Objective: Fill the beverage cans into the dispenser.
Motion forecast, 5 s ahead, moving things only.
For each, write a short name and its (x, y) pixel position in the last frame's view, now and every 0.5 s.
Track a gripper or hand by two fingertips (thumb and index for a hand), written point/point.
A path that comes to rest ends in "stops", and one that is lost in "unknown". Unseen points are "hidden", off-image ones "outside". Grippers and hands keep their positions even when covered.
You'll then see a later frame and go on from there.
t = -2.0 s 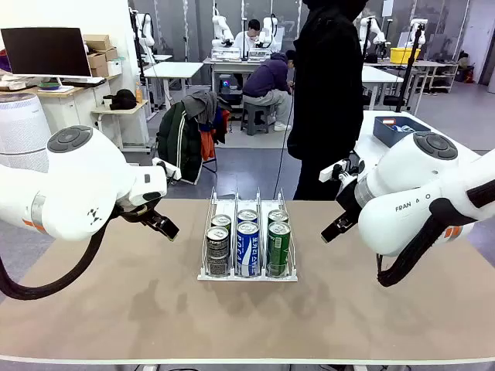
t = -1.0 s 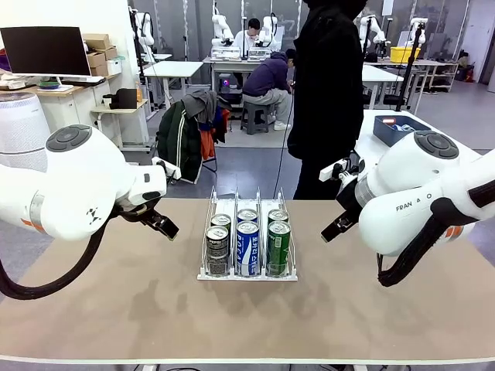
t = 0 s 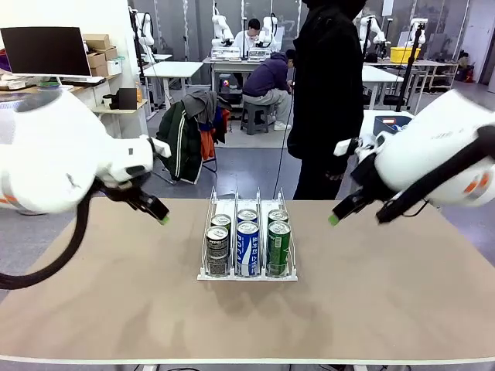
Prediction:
robot's left gripper: (163, 223)/(138, 208) (117, 183)/(97, 169) (111, 175)/(91, 160) (111, 173)/(90, 159) (84, 136)/(67, 126) (66, 109)/(48, 96) (53, 104)/(36, 89) (45, 96)/(30, 80) (12, 65)/(2, 51) (10, 65)/outside (11, 61)/outside
robot's right gripper: (354, 210)/(333, 221) (386, 173)/(371, 179) (394, 163)/(380, 169) (393, 163)/(379, 169) (409, 116)/(399, 122) (427, 88)/(417, 92) (441, 77)/(431, 80) (443, 64)/(435, 70) (468, 12)/(458, 25) (472, 8)/(461, 20) (473, 6)/(462, 17)

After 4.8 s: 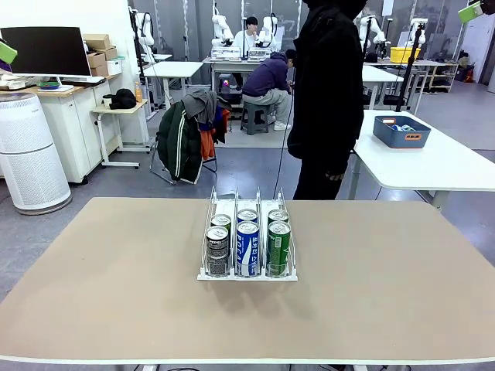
robot's left gripper: (11, 61)/outside (13, 59)/outside (11, 44)/outside (18, 36)/(9, 26) (22, 24)/(16, 15) stops
robot's right gripper: (473, 6)/(462, 16) (473, 6)/(461, 17) (473, 6)/(462, 17) (473, 6)/(462, 17) (473, 6)/(462, 17) (473, 6)/(461, 17) (464, 4)/(453, 12) outside/(451, 5) outside stops

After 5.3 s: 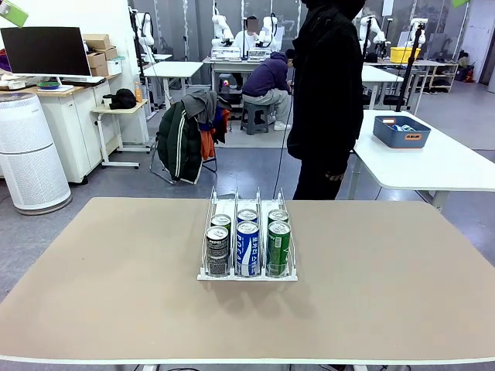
blue plastic basket: (401, 132) (401, 132) (401, 132) (401, 132) (401, 129) (395, 118) (379, 110) (347, 114) (299, 124) (271, 131) (261, 134)
black and lime soda can: hidden hidden hidden hidden hidden hidden hidden hidden (292, 121) (264, 127) (256, 130)
hand on the left: (340, 176)/(334, 179) (340, 176)/(334, 179) (340, 176)/(334, 179) (377, 139)/(373, 149) (407, 125)/(405, 140) (395, 113)/(395, 128) (366, 103)/(372, 116) (320, 107)/(327, 119) (261, 111)/(265, 125) (239, 108)/(238, 121) (246, 106)/(244, 114)
hand on the right: outside outside outside outside outside outside outside outside (316, 103)/(328, 121) (298, 109)/(310, 128) (292, 111)/(303, 132)

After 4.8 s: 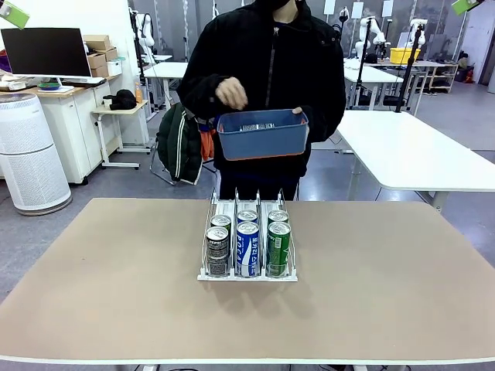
blue plastic basket: (263, 134) (258, 133) (250, 133) (245, 132) (248, 133) (249, 133) (250, 132) (251, 127) stops
black and lime soda can: (258, 131) (253, 129) (245, 129) (241, 128) (244, 129) (244, 121) (231, 111) (170, 100) (136, 99) (139, 104) (137, 103)
hand on the left: (245, 100)/(242, 108) (246, 115)/(248, 124) (239, 118)/(242, 127) (234, 117)/(237, 126) (237, 119)/(240, 128) (238, 113)/(243, 124) (229, 106)/(232, 118) (181, 98)/(163, 107) (155, 96)/(123, 105) stops
hand on the right: (293, 111)/(305, 132) (290, 110)/(301, 131) (282, 110)/(295, 131) (278, 108)/(291, 131) (282, 109)/(295, 134) (284, 110)/(297, 135) (285, 110)/(298, 134) (284, 105)/(297, 129) stops

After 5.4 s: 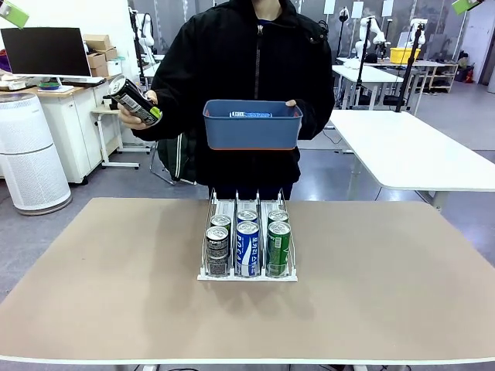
hand on the left: (153, 96)/(121, 107) (152, 95)/(120, 107) (150, 95)/(118, 107) (147, 95)/(116, 107) (145, 94)/(114, 106) (145, 92)/(114, 106) stops
robot's left gripper: (23, 23)/(16, 15) (25, 24)/(17, 16) (54, 31)/(39, 24) (94, 58)/(76, 49) (110, 82)/(93, 72) (121, 90)/(104, 80) (130, 96)/(114, 87) (132, 97)/(116, 88) (132, 97)/(118, 90) (130, 94)/(125, 91) (131, 95)/(121, 89)

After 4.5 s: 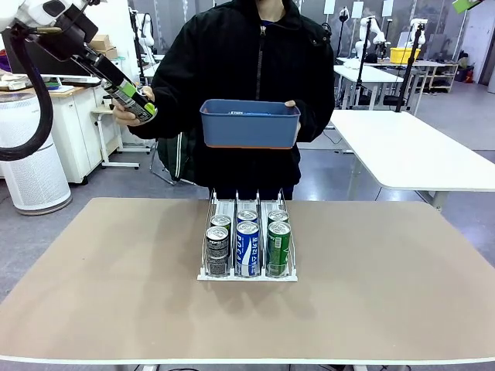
black and lime soda can: (131, 98) (128, 97) (128, 98) (128, 98) (129, 99) (129, 99) (129, 99) (129, 99) (142, 121) (166, 177) (171, 184)
hand on the left: (147, 90)/(116, 105) (145, 90)/(114, 104) (145, 90)/(114, 105) (146, 88)/(112, 105) (151, 77)/(102, 104) (149, 70)/(92, 104) (159, 83)/(122, 115) (201, 107)/(203, 137) (203, 106)/(207, 133) stops
robot's left gripper: (130, 94)/(125, 91) (131, 95)/(121, 89) (131, 96)/(121, 89) (131, 96)/(121, 89) (131, 97)/(121, 90) (131, 97)/(121, 90) (131, 97)/(121, 90) (131, 97)/(122, 91) (144, 112)/(133, 107) (169, 170)/(161, 161) (175, 185)/(169, 175)

